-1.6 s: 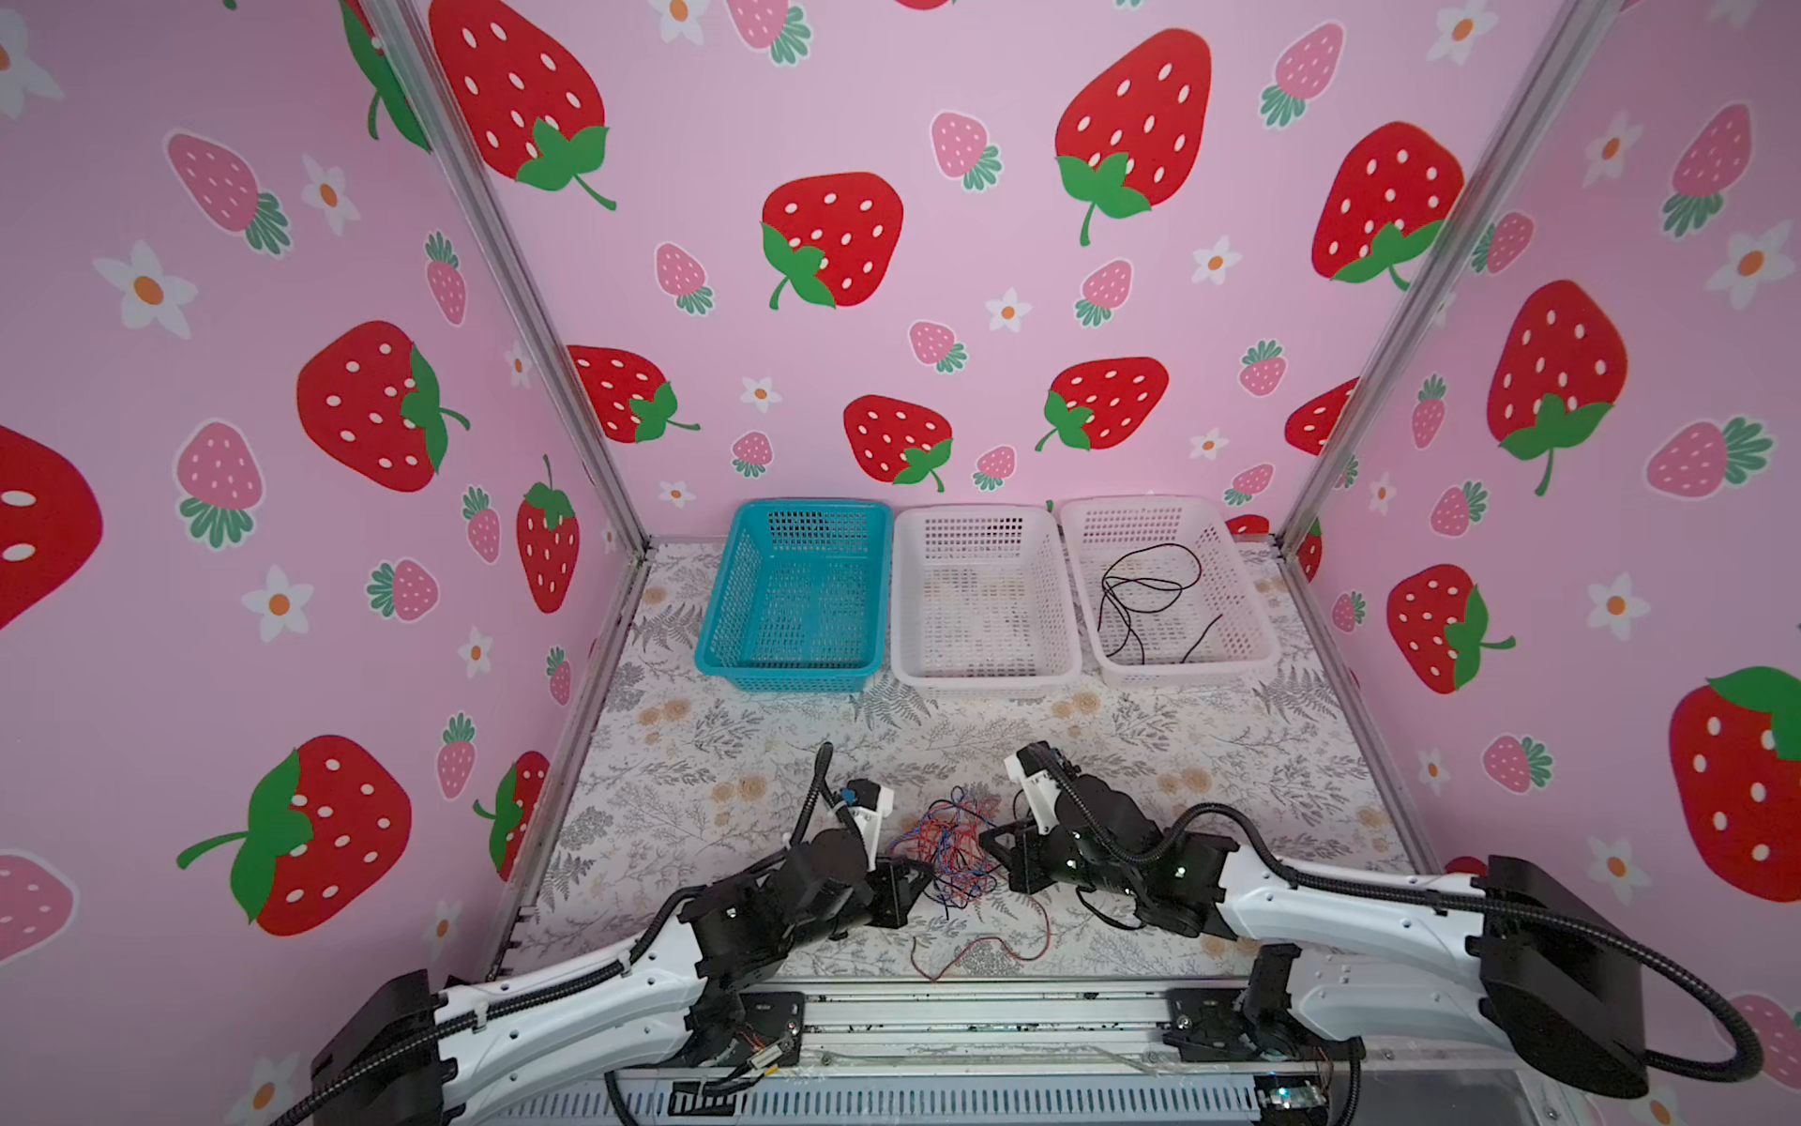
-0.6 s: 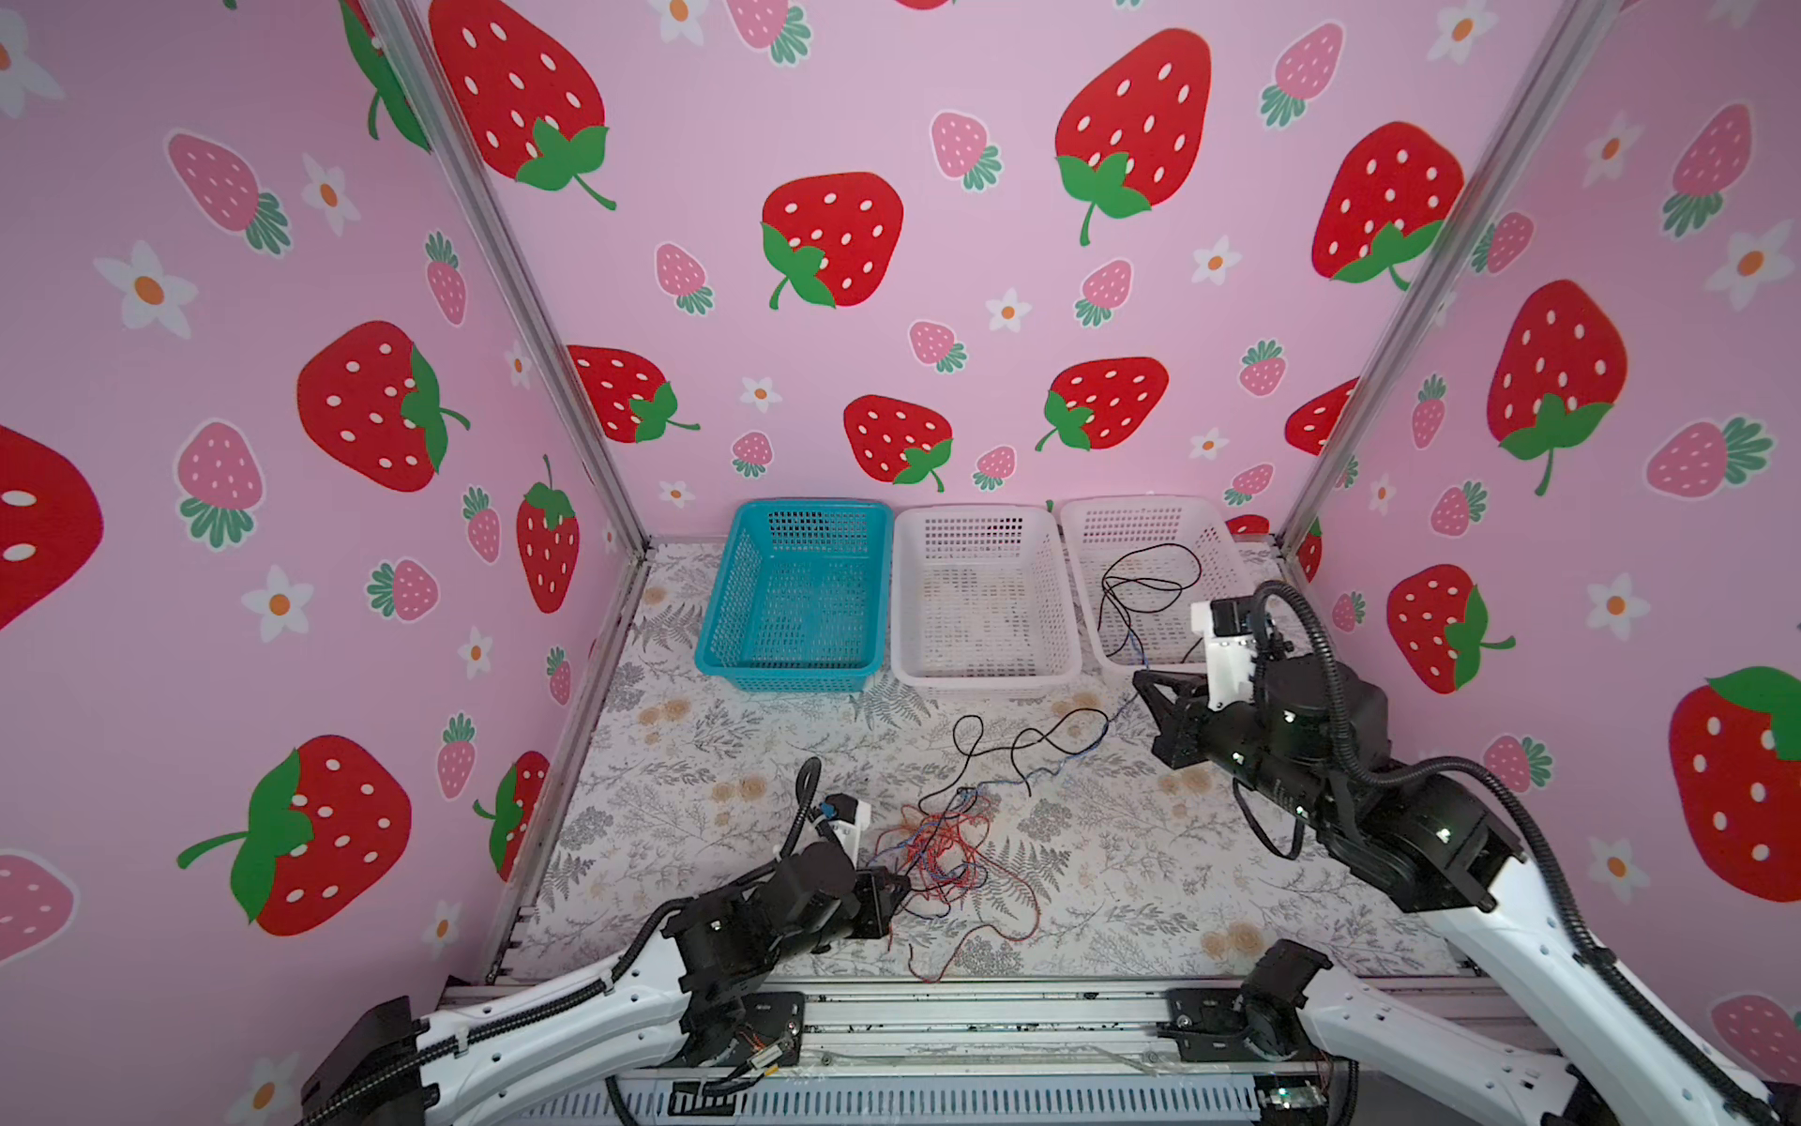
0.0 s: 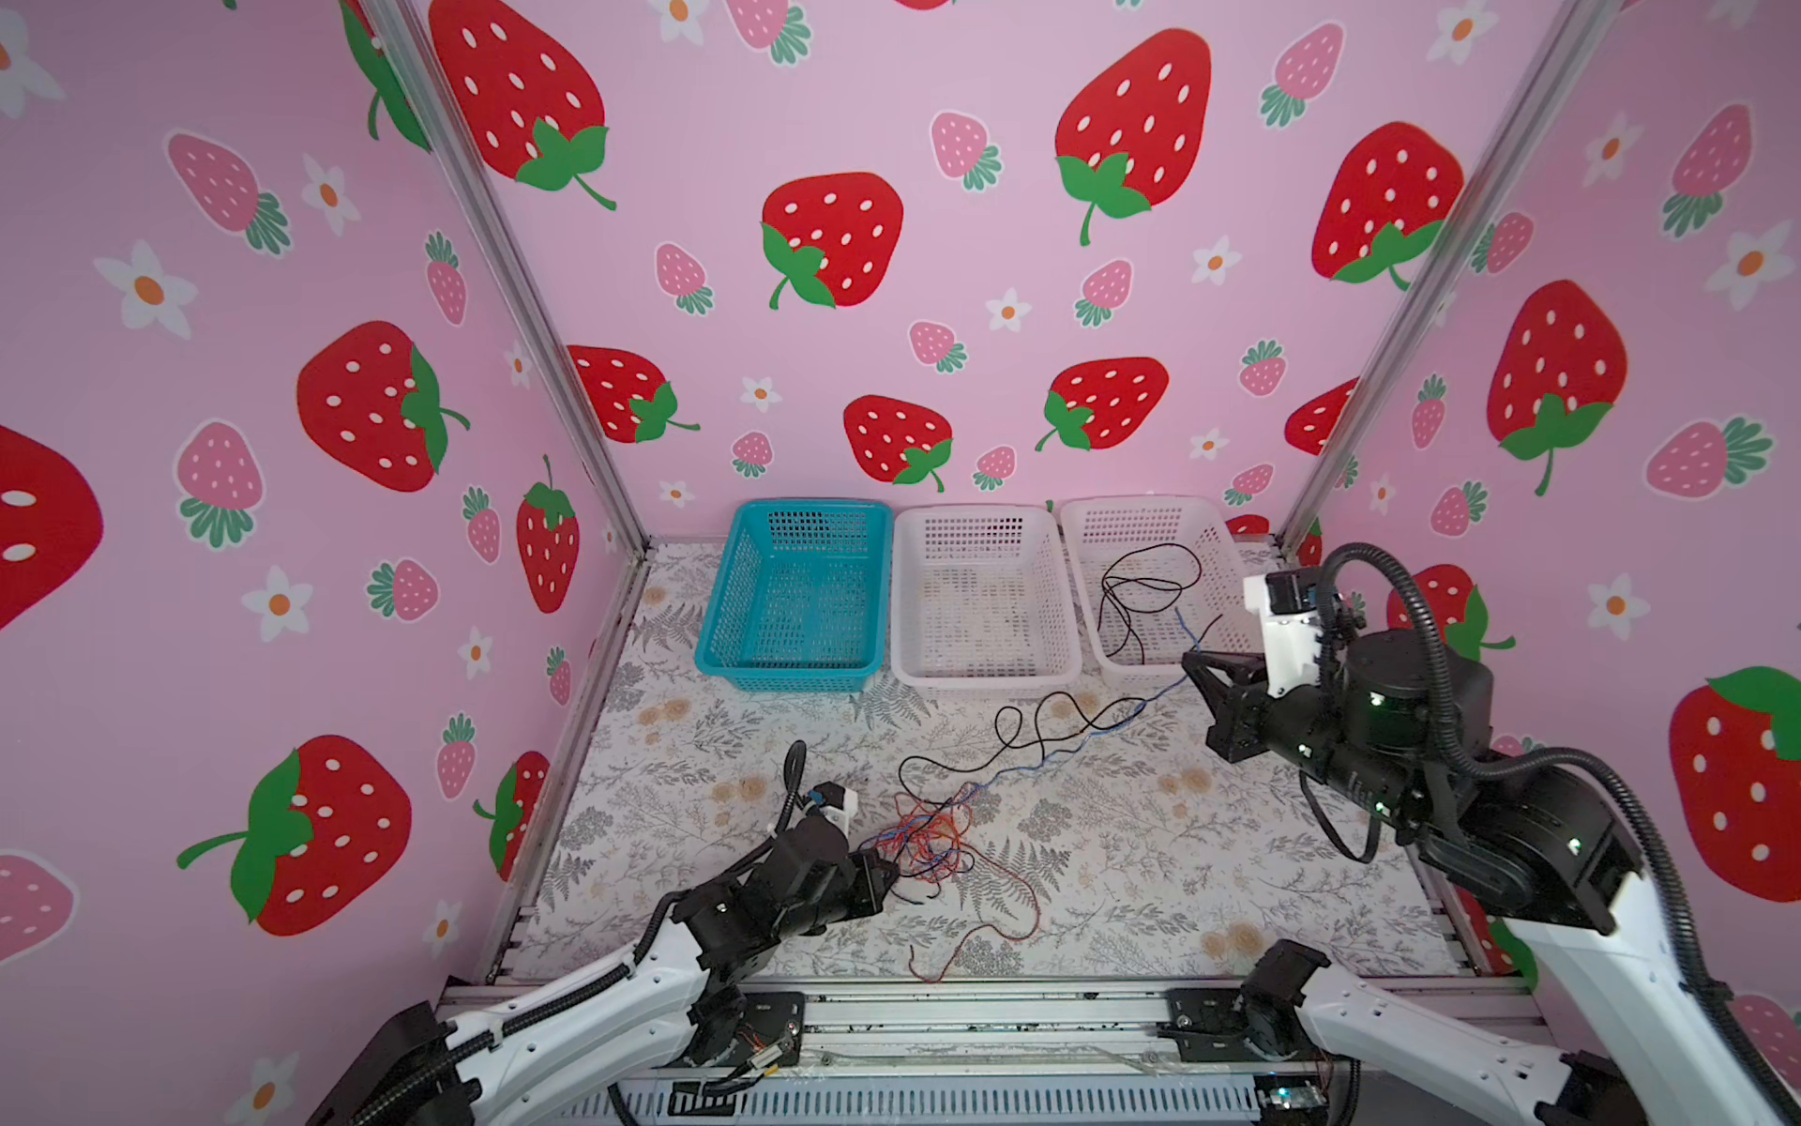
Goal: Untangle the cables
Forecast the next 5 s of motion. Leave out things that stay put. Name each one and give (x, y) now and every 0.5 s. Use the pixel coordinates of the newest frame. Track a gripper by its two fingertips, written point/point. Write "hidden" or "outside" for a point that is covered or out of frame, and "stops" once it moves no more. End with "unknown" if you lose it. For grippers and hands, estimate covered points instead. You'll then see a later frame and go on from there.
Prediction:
red cable: (948, 875) (948, 872) (951, 867) (952, 849) (965, 834) (968, 826) (975, 836) stops
black cable: (993, 760) (979, 786) (971, 799) (975, 794) (1002, 799) (1007, 802) (1012, 807) (1008, 794) (996, 766) stops
blue cable: (1064, 738) (1076, 748) (1076, 766) (1094, 752) (1088, 763) (1057, 784) (1034, 786) (1015, 782) (991, 780) (981, 799) (985, 797)
blue cable: (926, 839) (926, 837) (929, 833) (933, 810) (955, 801) (966, 797) (975, 806) (977, 801) (977, 794) (977, 820) (979, 825)
robot's left gripper: (901, 868)/(901, 868) (912, 870)/(913, 870) (911, 867)/(911, 867) (911, 840)/(911, 840) (927, 827)/(927, 827) (933, 804)/(933, 804) (942, 809)/(942, 809) (949, 805)/(949, 805) stops
robot's right gripper: (1191, 655)/(1192, 655) (1194, 675)/(1195, 675) (1133, 727)/(1135, 726) (1199, 701)/(1201, 701) (1190, 714)/(1192, 714) (1125, 743)/(1131, 742) (1074, 751)/(1107, 729) (1053, 756)/(1088, 723) (1005, 818)/(1031, 781) (990, 817)/(1011, 785) (990, 801)/(991, 799)

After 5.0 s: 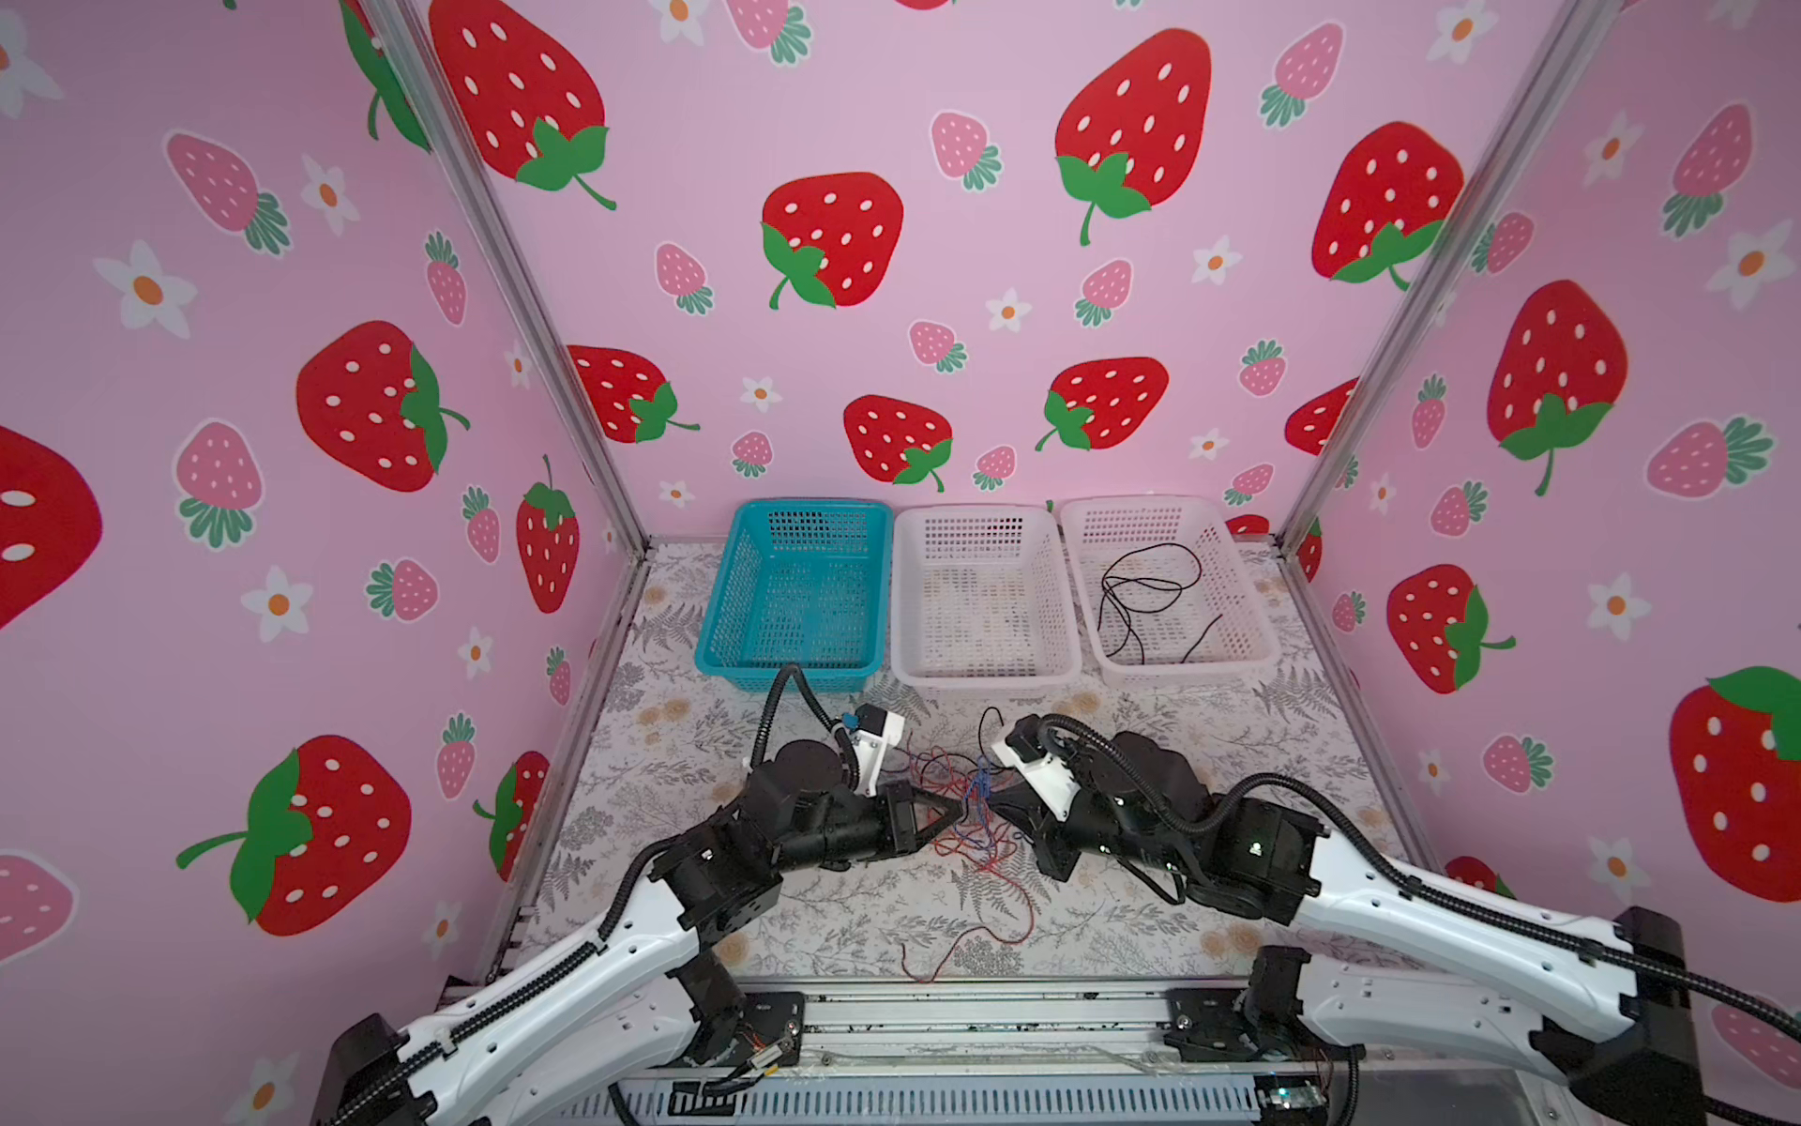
red cable: (968, 844) (972, 844) (980, 842) (991, 839) (983, 856) (978, 866) (974, 866) (973, 874) (954, 883) (935, 891) (918, 875)
black cable: (993, 771) (997, 785) (1012, 797) (1036, 805) (1032, 812) (1030, 816) (1029, 817) (1021, 823) (1007, 826) (993, 830) (976, 821)
blue cable: (985, 797) (999, 805) (1023, 783) (1050, 732) (1032, 742) (1024, 750) (1034, 755) (1034, 753) (1013, 729) (992, 706) (989, 686)
blue cable: (979, 825) (988, 844) (992, 865) (991, 878) (985, 880) (981, 881) (977, 883) (977, 894) (967, 905) (956, 916) (940, 905)
robot's left gripper: (961, 806)/(963, 806) (955, 814)/(971, 812) (957, 820)/(975, 819) (965, 823)/(986, 822) (984, 754)/(1005, 769) (1010, 739)/(1034, 764) (1026, 719)/(1036, 729) (1022, 730)/(1022, 731) (970, 724)/(971, 725) (941, 700)/(942, 700) (915, 677)/(916, 677)
robot's right gripper: (990, 801)/(991, 799) (1017, 770)/(1018, 769) (1026, 737)/(1026, 737) (1042, 630)/(1043, 629) (1007, 675)/(1008, 674) (993, 680)/(993, 680) (992, 680)/(992, 680) (1028, 669)/(1028, 668) (1071, 697)/(1072, 696) (1081, 713)/(1116, 704) (1135, 682)/(1190, 669)

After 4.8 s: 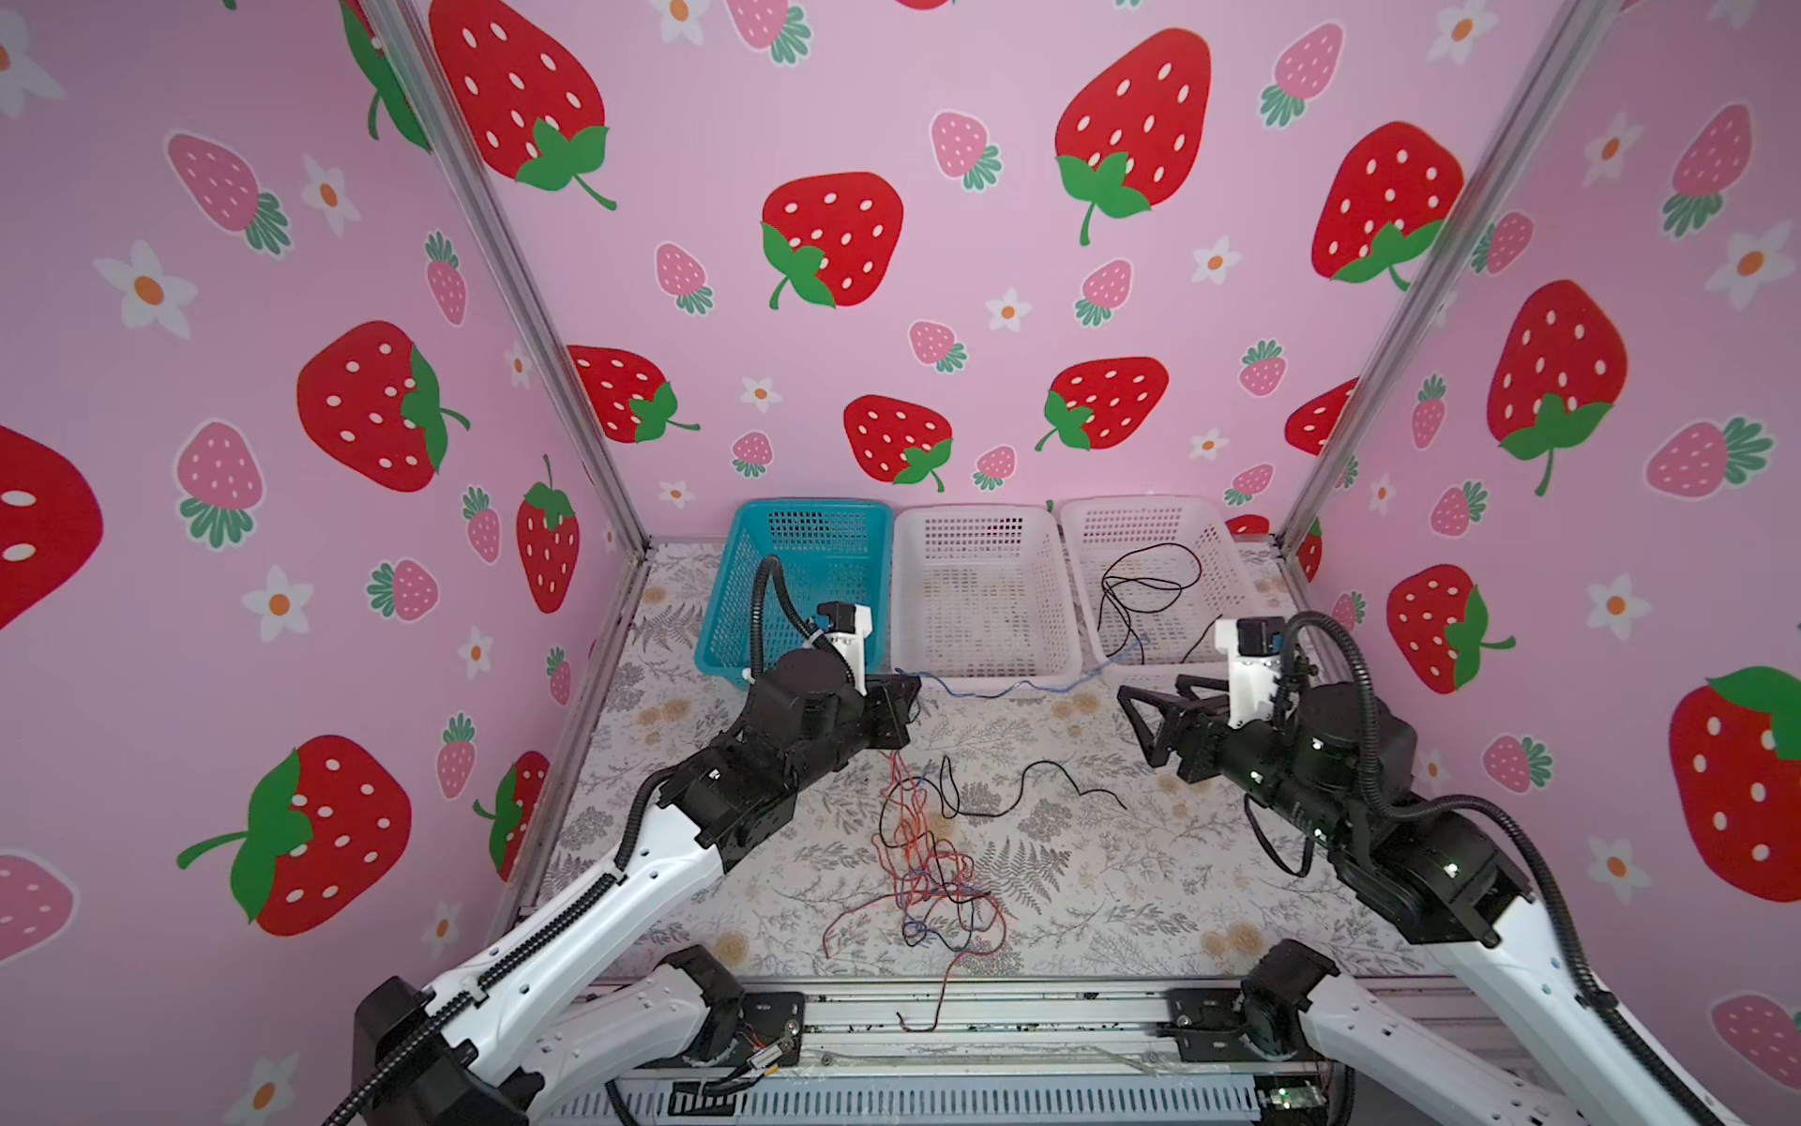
red cable: (920, 875) (914, 875) (908, 875) (903, 875) (903, 880) (901, 885) (911, 887) (966, 873) (998, 862) (989, 844) (994, 829)
blue cable: (985, 690) (995, 680) (1005, 670) (1013, 662) (1013, 661) (1013, 660) (1001, 666) (942, 702) (914, 713) (938, 678) (955, 652)
blue cable: (943, 906) (936, 903) (929, 900) (923, 898) (922, 902) (921, 908) (932, 907) (991, 882) (1026, 861) (1016, 834) (1025, 824)
robot's left gripper: (919, 678)/(920, 678) (914, 673)/(915, 673) (913, 673)/(914, 673) (917, 670)/(917, 670) (920, 669)/(921, 669) (920, 667)/(920, 667) (916, 671)/(916, 671) (865, 667)/(866, 667) (869, 664)/(870, 664) (918, 621)/(919, 621) (964, 621)/(965, 621)
robot's right gripper: (1120, 692)/(1174, 682) (1081, 752)/(1111, 733) (1025, 839)/(1048, 820) (935, 845)/(954, 829) (881, 829)/(907, 806) (882, 807)/(901, 792) (898, 797)/(899, 796) (981, 812)/(982, 812) (1048, 795)/(1048, 794) (1016, 782)/(1017, 781) (994, 768)/(994, 767)

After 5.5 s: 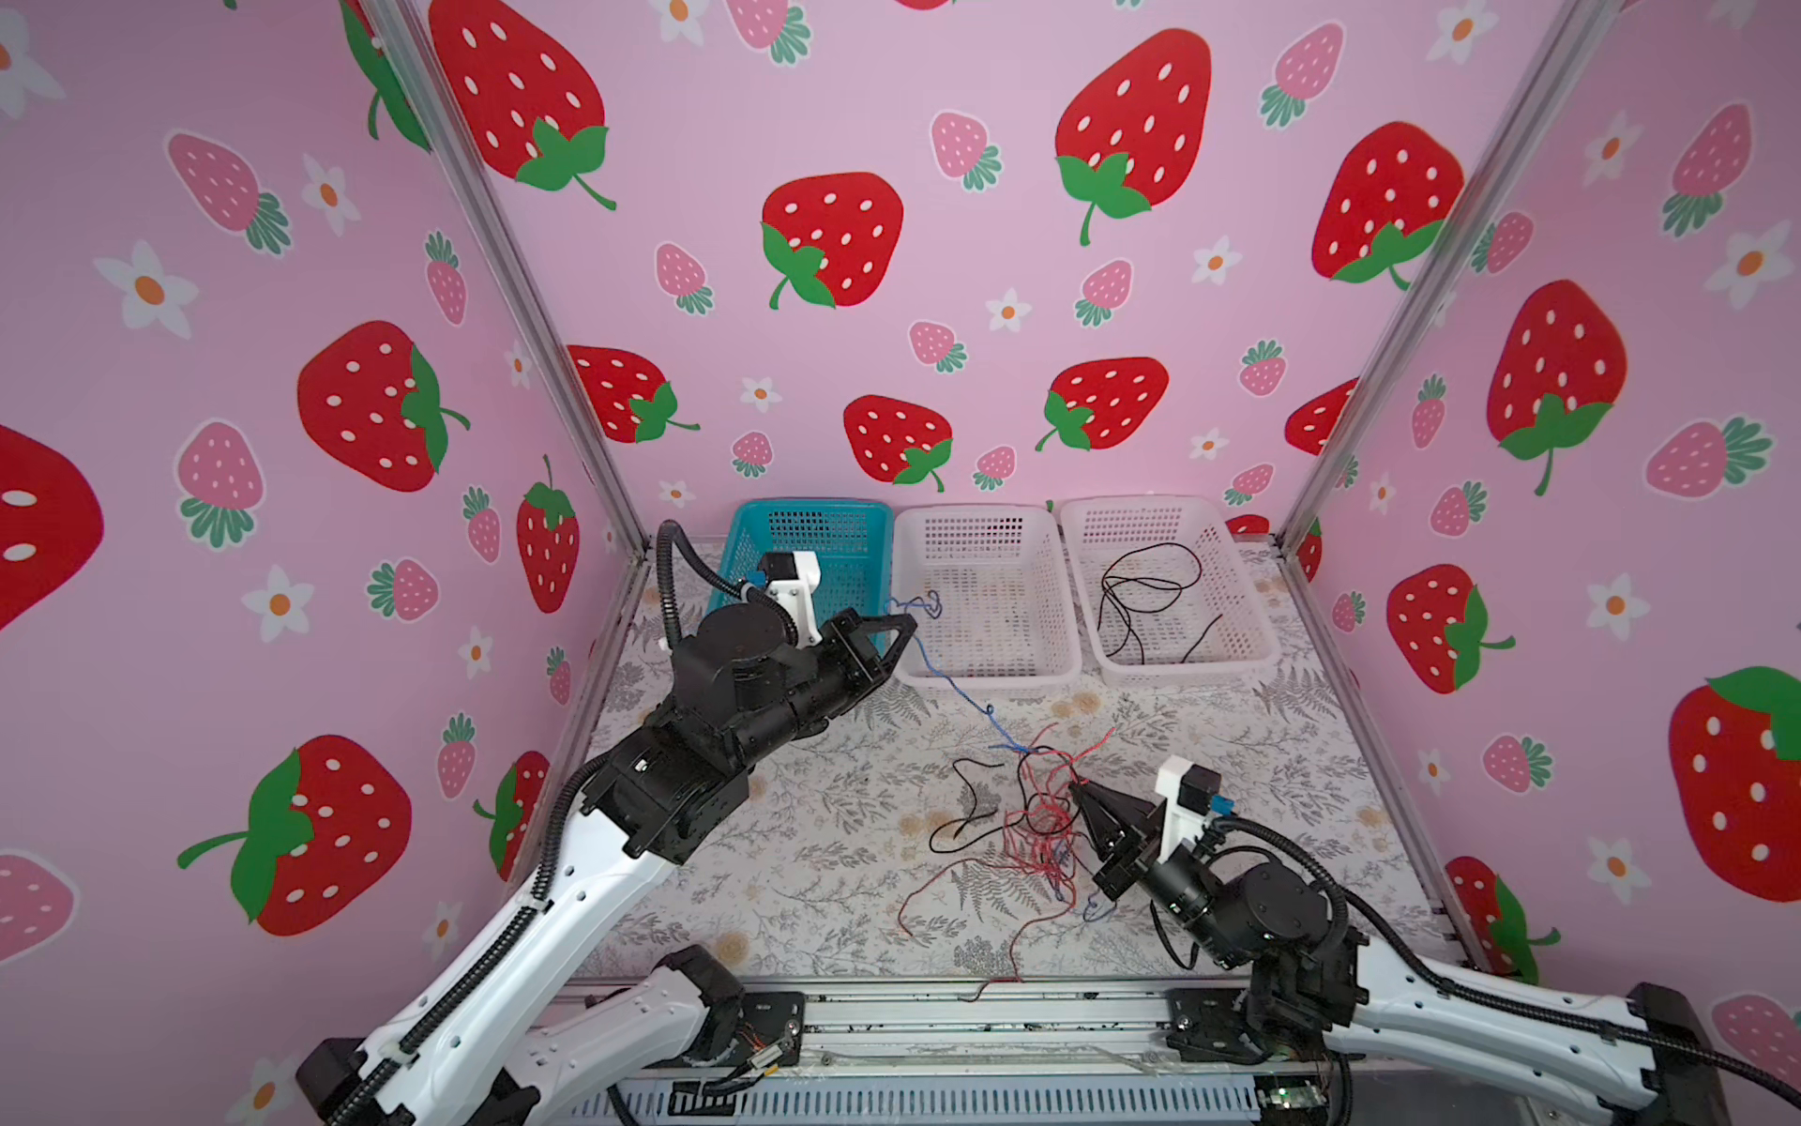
red cable: (1030, 847) (1072, 844) (1050, 848) (1022, 850) (1019, 848) (1026, 843) (1036, 852) (1047, 864) stops
black cable: (999, 799) (1022, 785) (1002, 781) (988, 787) (985, 790) (997, 795) (1020, 808) (1042, 822) stops
blue cable: (951, 664) (920, 673) (927, 668) (942, 665) (951, 668) (954, 693) (964, 675) (977, 643) (981, 623) (993, 586) (1005, 594)
blue cable: (1075, 870) (1114, 839) (1087, 831) (1051, 819) (1032, 804) (1010, 809) (1027, 817) (1055, 821) stops
robot's left gripper: (908, 620)/(909, 619) (859, 618)/(860, 618) (870, 613)/(870, 612) (910, 633)/(910, 632) (922, 642)/(923, 642) (929, 664)/(930, 664) (936, 691)/(936, 691) (963, 611)/(964, 612) (972, 587)/(973, 587) (984, 548)/(985, 548) (996, 547)/(997, 547)
robot's right gripper: (1074, 781)/(1074, 781) (1112, 787)/(1112, 787) (1069, 811)/(1087, 805) (1039, 774)/(1074, 746) (1006, 773)/(1037, 746) (1034, 731)/(1035, 730) (1080, 685)/(1082, 685) (1127, 702)/(1128, 701) (1133, 710)/(1134, 709) stops

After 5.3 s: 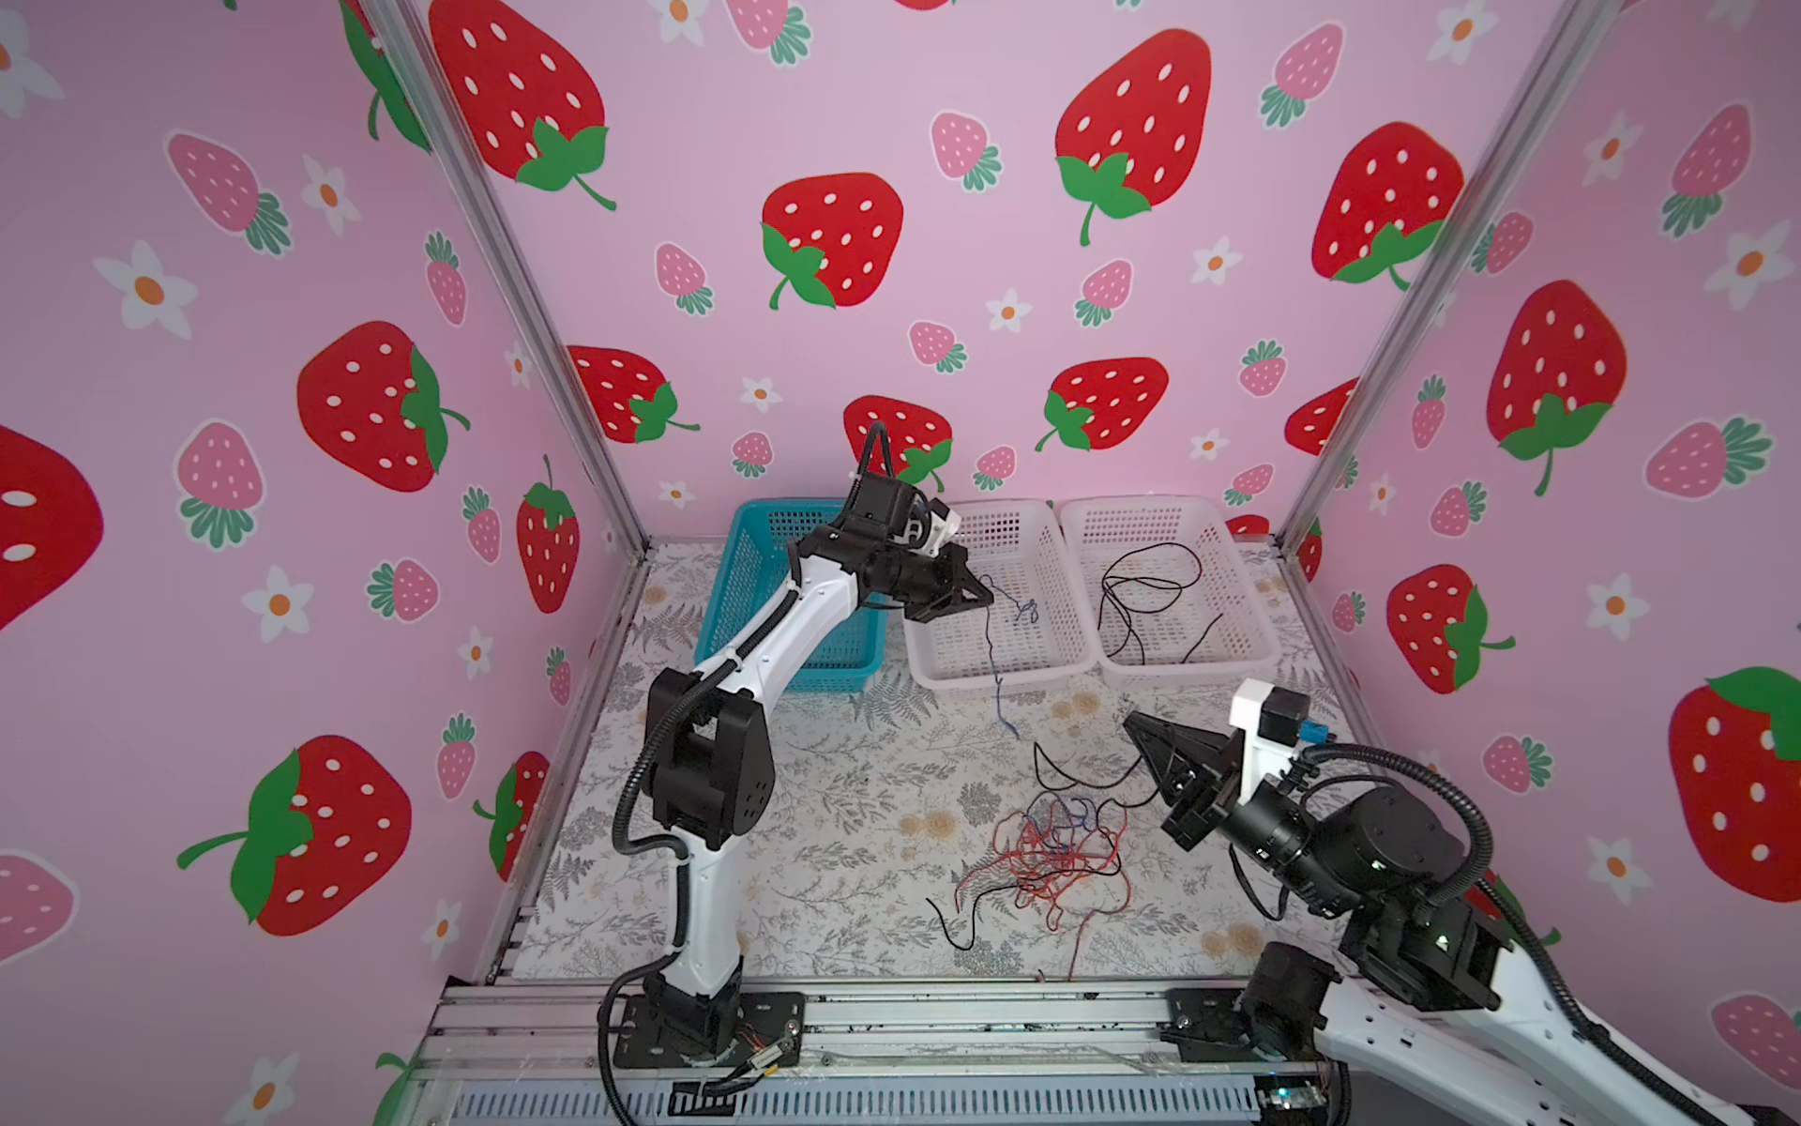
blue cable: (1005, 639) (1003, 627) (989, 603) (977, 593) (952, 596) (958, 596) stops
robot's left gripper: (990, 594)/(990, 594) (985, 571)/(986, 571) (969, 537)/(970, 537) (955, 549)/(955, 549) (939, 577)/(953, 569) (927, 529)/(953, 520) (932, 583)/(959, 576) (946, 692)/(975, 699) (1013, 816)/(1037, 836) (1044, 836)/(1067, 860) (1034, 829)/(1054, 862)
robot's right gripper: (1124, 719)/(1125, 718) (1112, 722)/(1113, 721) (1111, 724)/(1112, 723) (1113, 727)/(1114, 726) (1109, 730)/(1109, 729) (1100, 730)/(1101, 729) (1106, 728)/(1107, 727) (1105, 707)/(1106, 706) (1097, 681)/(1098, 681) stops

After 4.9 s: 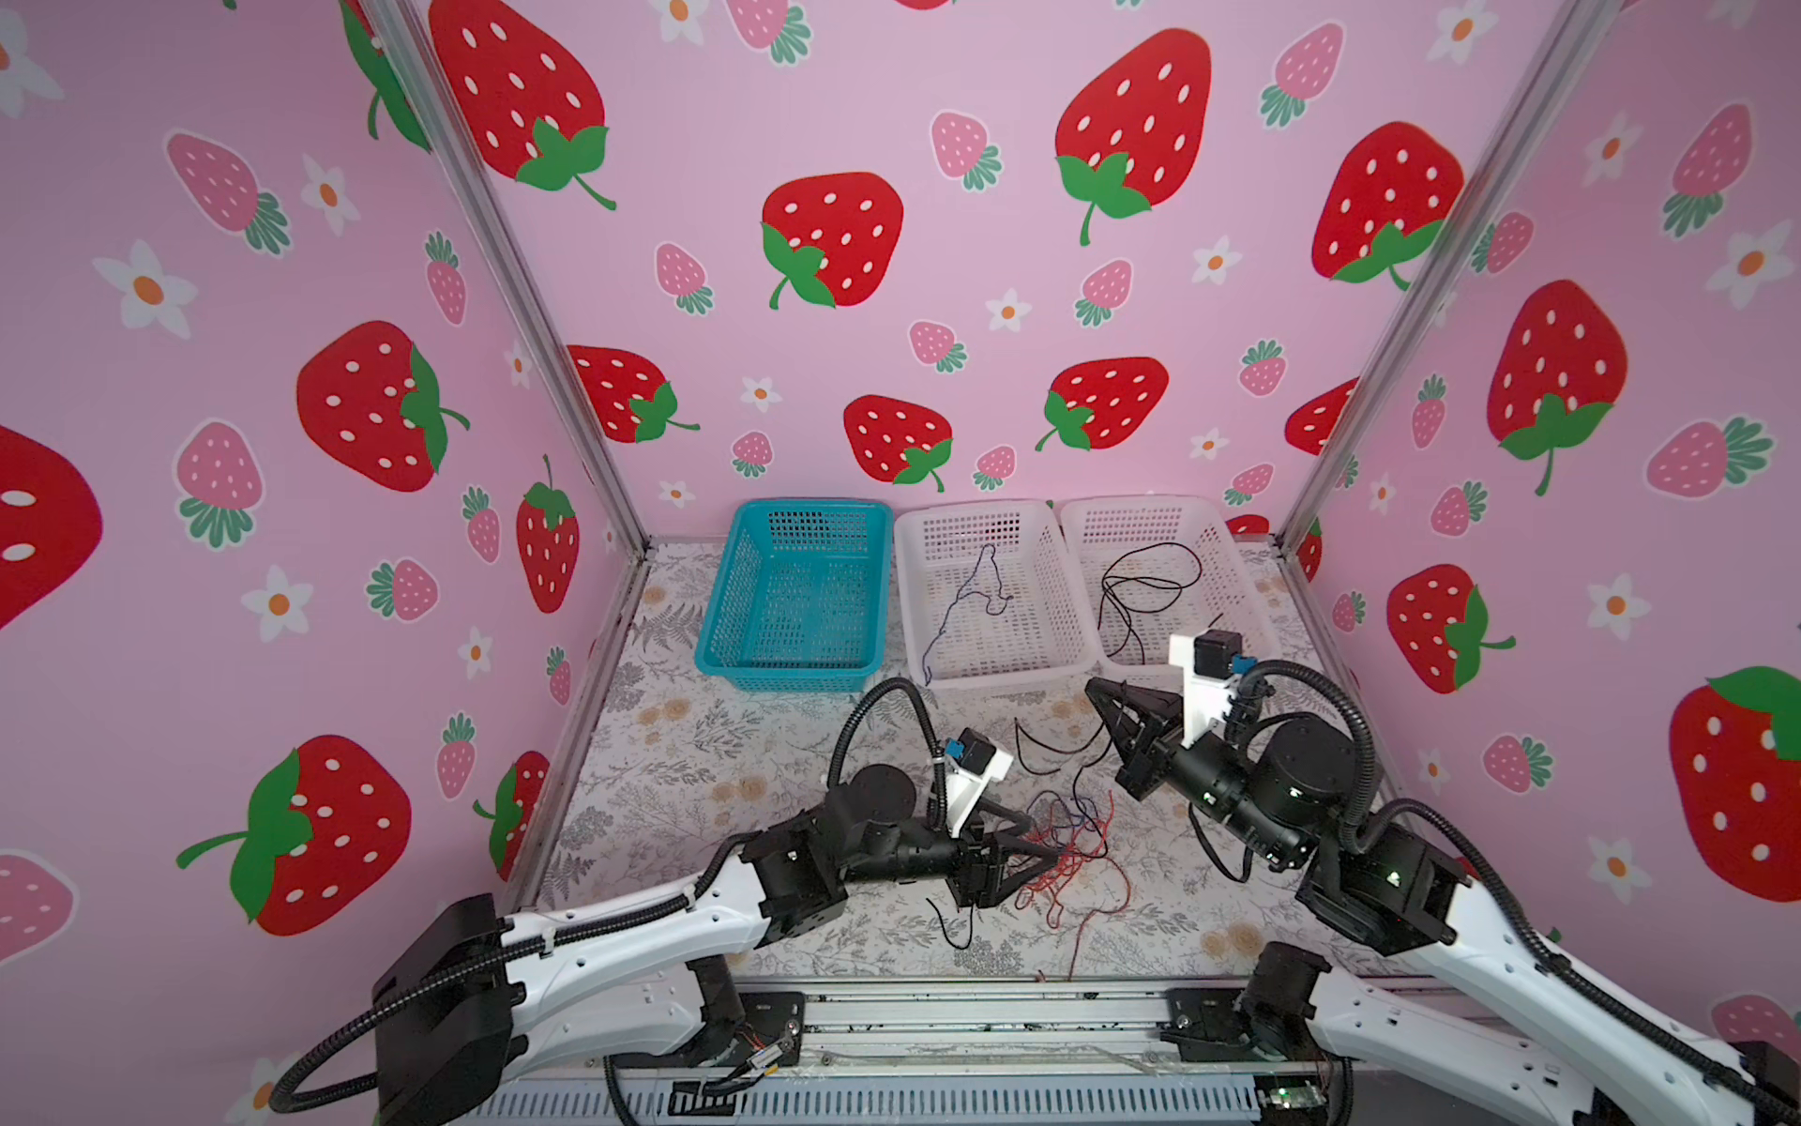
black cable: (1030, 808) (1027, 811) (1016, 822) (1001, 812) (1000, 839) (989, 812) (995, 788) (999, 771) (991, 735) (1030, 636) (1110, 528)
robot's left gripper: (1035, 822)/(1056, 855) (1026, 843)/(1048, 878) (1044, 852)/(1051, 862) (1038, 826)/(1038, 827) (1000, 796)/(1001, 797) (949, 737)/(949, 738) (977, 719)/(977, 719) (974, 714)/(975, 715) (946, 706)/(973, 733) (909, 738)/(953, 772) (912, 764)/(959, 794)
robot's right gripper: (1090, 683)/(1091, 683) (1082, 688)/(1083, 687) (1069, 705)/(1070, 704) (1058, 723)/(1074, 716) (1051, 761)/(1084, 740) (1040, 800)/(1063, 768) (1025, 781)/(1041, 731) (988, 765)/(994, 744) (989, 739)/(990, 738) (1015, 632)/(1016, 631) (1107, 488)/(1108, 486)

